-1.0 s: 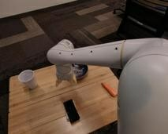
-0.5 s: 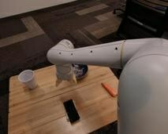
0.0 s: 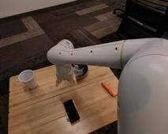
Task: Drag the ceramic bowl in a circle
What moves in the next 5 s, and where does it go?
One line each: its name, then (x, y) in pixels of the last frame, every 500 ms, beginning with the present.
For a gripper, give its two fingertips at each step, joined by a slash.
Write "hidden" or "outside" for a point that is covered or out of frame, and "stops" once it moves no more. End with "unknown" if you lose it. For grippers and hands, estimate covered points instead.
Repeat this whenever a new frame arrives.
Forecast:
robot's right gripper: (59, 88)/(75, 86) (59, 88)/(75, 86) (59, 88)/(75, 86) (59, 88)/(75, 86) (59, 88)/(75, 86) (59, 88)/(75, 86) (59, 88)/(75, 86) (64, 86)/(80, 85) (66, 82)/(81, 79) (61, 79)/(75, 75) (59, 75)/(72, 70)

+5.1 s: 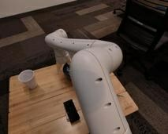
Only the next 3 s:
robot's right gripper: (59, 74)/(72, 69) (62, 69)/(74, 64) (72, 64)/(83, 58) (87, 66)/(99, 61) (80, 75)/(94, 71) (60, 83)/(74, 77) (52, 81)/(64, 72)

